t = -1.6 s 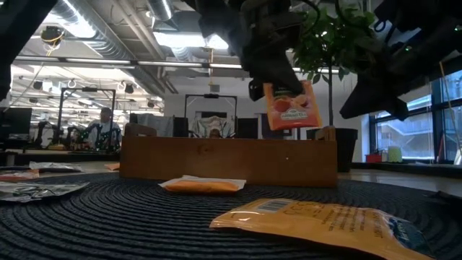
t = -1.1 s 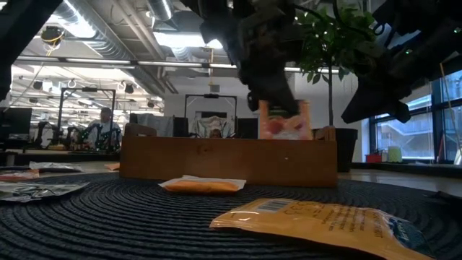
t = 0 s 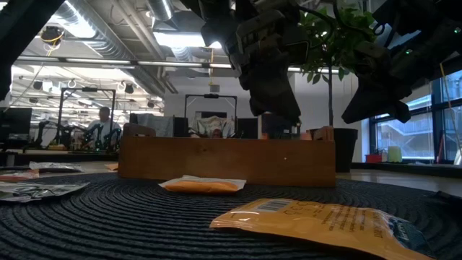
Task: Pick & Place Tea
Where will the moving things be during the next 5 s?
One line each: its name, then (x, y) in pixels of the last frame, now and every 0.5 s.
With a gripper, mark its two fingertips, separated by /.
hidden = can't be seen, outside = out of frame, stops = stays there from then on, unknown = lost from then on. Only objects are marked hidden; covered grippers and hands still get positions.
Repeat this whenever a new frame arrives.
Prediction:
robot's left gripper: (295, 121)/(296, 116) (277, 121)/(279, 113) (293, 128)/(296, 121) (279, 169)/(284, 168) (292, 178)/(296, 177) (300, 176)/(305, 175) (302, 176)/(307, 174) (303, 176)/(309, 174) (300, 158)/(305, 155) (291, 71)/(296, 65) (240, 10)/outside
robot's right gripper: (343, 121)/(345, 123) (340, 118)/(342, 121) (319, 94)/(323, 100) (312, 106)/(321, 115) (318, 158)/(331, 168) (319, 171)/(334, 183) (325, 176)/(341, 187) (332, 181)/(338, 185) (331, 176)/(332, 176) (305, 110)/(305, 110) (274, 53)/(274, 53)

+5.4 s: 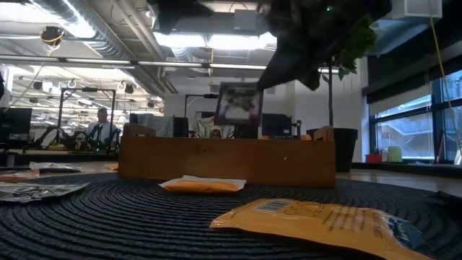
purple blackcurrant tea packet: (239, 104) (235, 133) (234, 137) (233, 140) stops
purple blackcurrant tea packet: (453, 199) (453, 199) (453, 199) (453, 199) (453, 199) (453, 199) (453, 199) (454, 200) (454, 203) (455, 206) (457, 208)
robot's left gripper: (212, 15)/(214, 3) (209, 25)/(211, 14) (209, 26)/(211, 16) (208, 27)/(211, 16) (215, 8)/outside outside outside (446, 39)/outside (460, 179)/outside (430, 208)/outside (421, 232)/(455, 232)
robot's right gripper: (259, 90)/(259, 90) (251, 118)/(251, 118) (249, 126)/(250, 127) (247, 109)/(251, 114) (272, 75)/(275, 84) (318, 78)/(318, 93) (449, 53)/(440, 77) outside outside outside outside

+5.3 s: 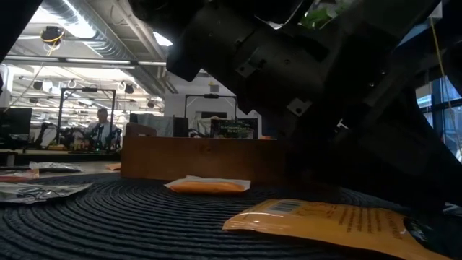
robot's left gripper: (424, 233)/(459, 234) (435, 228)/outside (432, 220)/outside (431, 220)/outside (423, 220)/(456, 217) outside outside outside (460, 259)/outside outside outside

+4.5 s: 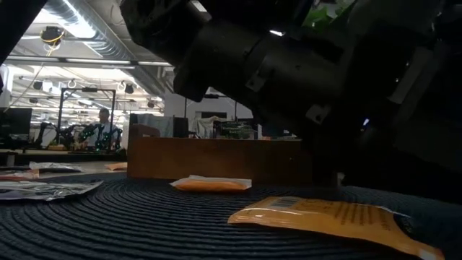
orange-red fruit tea packet: (286, 159) (286, 159) (282, 158) (276, 158) stops
purple blackcurrant tea packet: (235, 141) (235, 141) (230, 141) (225, 142) stops
purple blackcurrant tea packet: hidden (461, 211) (457, 211) (446, 208) (437, 204) stops
orange tea packet with white edges: (212, 184) (212, 184) (204, 184) stops
wooden tea box: (232, 160) (232, 160) (226, 159) (221, 159) stops
robot's left gripper: outside outside outside outside (452, 259)/outside outside outside outside outside outside outside

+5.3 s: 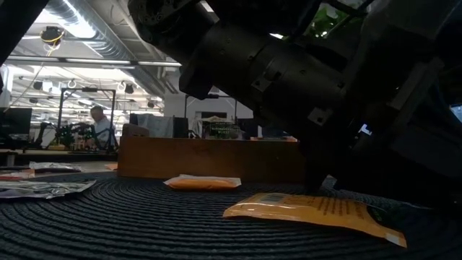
purple blackcurrant tea packet: (440, 205) (440, 205) (440, 205) (440, 205) (438, 193) (413, 129) (332, 57) (271, 40) (256, 28) (247, 27) (240, 20)
robot's left gripper: outside outside outside outside outside outside outside (230, 1)/outside (222, 21)/(219, 4) (223, 21)/(219, 4) (222, 18)/(220, 9)
robot's right gripper: outside outside outside outside outside (441, 99)/(441, 99) (354, 44)/(354, 44) (290, 38)/(290, 38) (276, 29)/(276, 29) (265, 26)/(265, 26) (258, 16)/(258, 16)

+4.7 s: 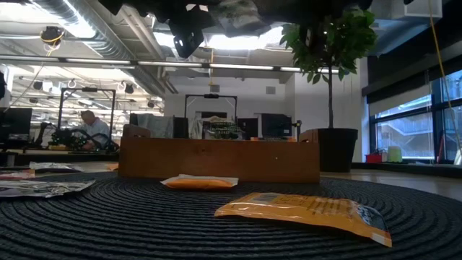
purple blackcurrant tea packet: (240, 17) (240, 22) (237, 43) (226, 114) (220, 127) (222, 135) (224, 142) (224, 145) (224, 145) (226, 146) (228, 148)
robot's left gripper: (223, 21)/(220, 4) (225, 18)/(225, 18) (218, 44)/(218, 43) (213, 112)/(213, 112) (208, 120)/(208, 120) (213, 118)/(213, 118) (213, 119)/(213, 117) (221, 94)/(221, 90) (217, 49)/(216, 40) (202, 102)/(202, 95) (176, 188)/(176, 187)
robot's right gripper: (259, 16)/(259, 16) (258, 14)/(258, 17) (290, 46)/(291, 63) (293, 57)/(296, 74) (293, 58)/(296, 75) (292, 59)/(295, 75) (292, 60)/(295, 76) (293, 60)/(296, 76) (292, 58)/(295, 75) (284, 46)/(290, 67) (279, 14)/(284, 41)

